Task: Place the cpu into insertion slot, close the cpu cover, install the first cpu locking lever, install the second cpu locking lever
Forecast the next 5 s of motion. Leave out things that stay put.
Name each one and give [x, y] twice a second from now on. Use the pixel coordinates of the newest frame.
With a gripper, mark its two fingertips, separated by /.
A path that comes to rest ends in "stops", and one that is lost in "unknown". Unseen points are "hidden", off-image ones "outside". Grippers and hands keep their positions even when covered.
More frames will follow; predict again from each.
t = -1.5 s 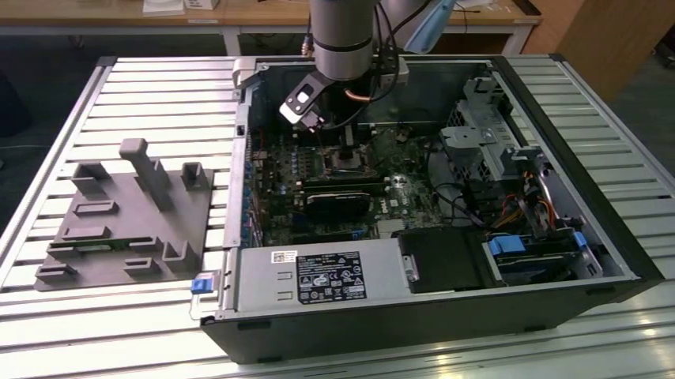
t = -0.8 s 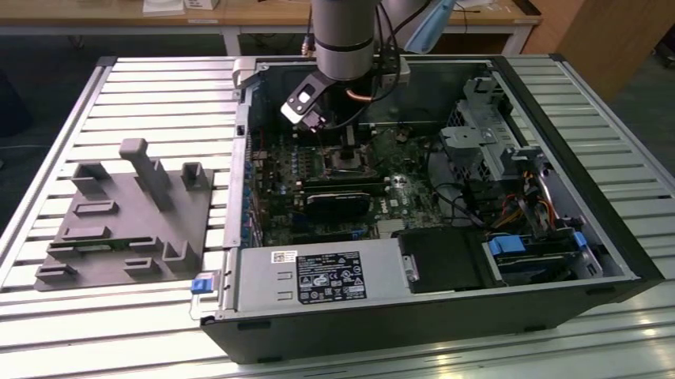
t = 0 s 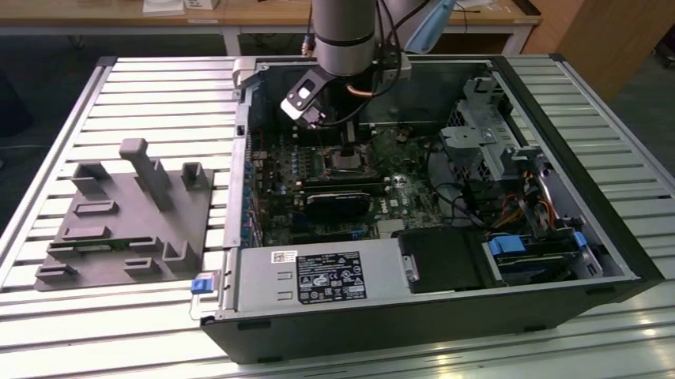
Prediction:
gripper: [348, 159]/[348, 159] [349, 157]/[349, 157] [349, 155]/[349, 155] [349, 154]/[349, 154] [349, 153]/[349, 153] [349, 151]/[349, 151] [350, 147]/[350, 147] [350, 143]/[350, 143] stops

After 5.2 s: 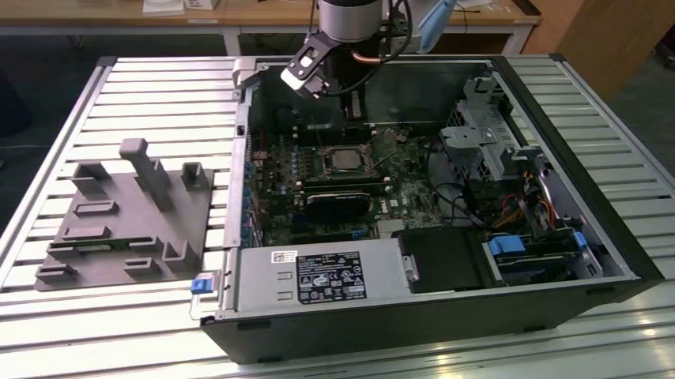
gripper: [353, 140]/[353, 140] [353, 140]/[353, 140] [354, 140]/[354, 140] [356, 140]/[356, 140] [357, 140]/[357, 140] [358, 140]/[358, 140] [360, 140]/[360, 140] [362, 140]/[362, 139] stops

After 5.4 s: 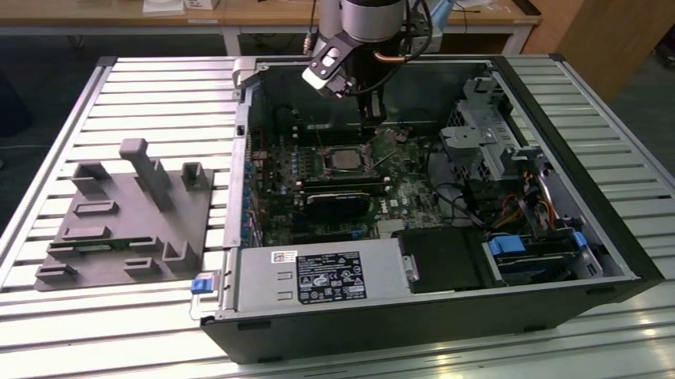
gripper: [368, 139]/[368, 139] [369, 139]/[369, 139] [371, 139]/[371, 139] [373, 139]/[373, 139] [374, 139]/[374, 139] [377, 139]/[377, 139] [381, 139]/[381, 138] [385, 138]/[385, 138] [390, 138]/[390, 138] [395, 138]/[395, 138] [400, 138]/[400, 137]

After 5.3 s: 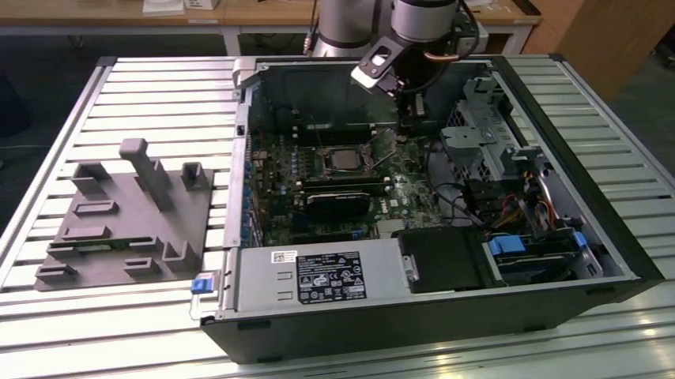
gripper: [402, 138]/[402, 137] [406, 138]/[406, 138] [406, 141]/[406, 141] [404, 144]/[404, 143] [403, 146]/[403, 146] [402, 147]/[402, 147] [402, 148]/[402, 147] [400, 148]/[400, 147] [398, 148]/[398, 147] stops

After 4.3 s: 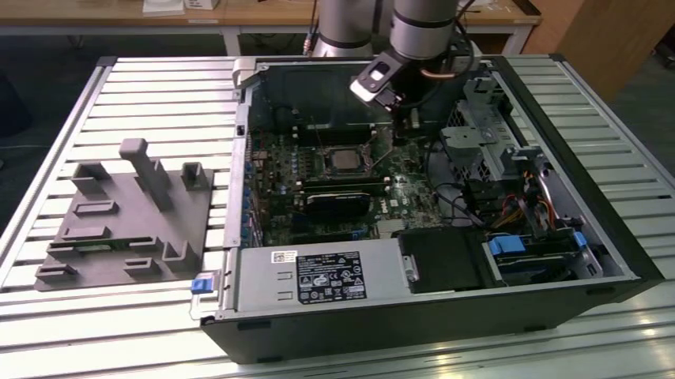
metal CPU socket cover: [381, 147] [379, 147] [378, 146] [375, 146] [372, 145] [369, 145] [364, 146] [350, 158] stops
gripper: [397, 148]/[397, 148] [394, 148]/[394, 148] [392, 148]/[392, 148] [389, 148]/[389, 148] [386, 149]/[386, 148] [382, 149]/[382, 149] [376, 149]/[376, 149] [371, 150]/[371, 149] [368, 150]/[368, 150] [365, 150]/[365, 150] [362, 152]/[362, 152]

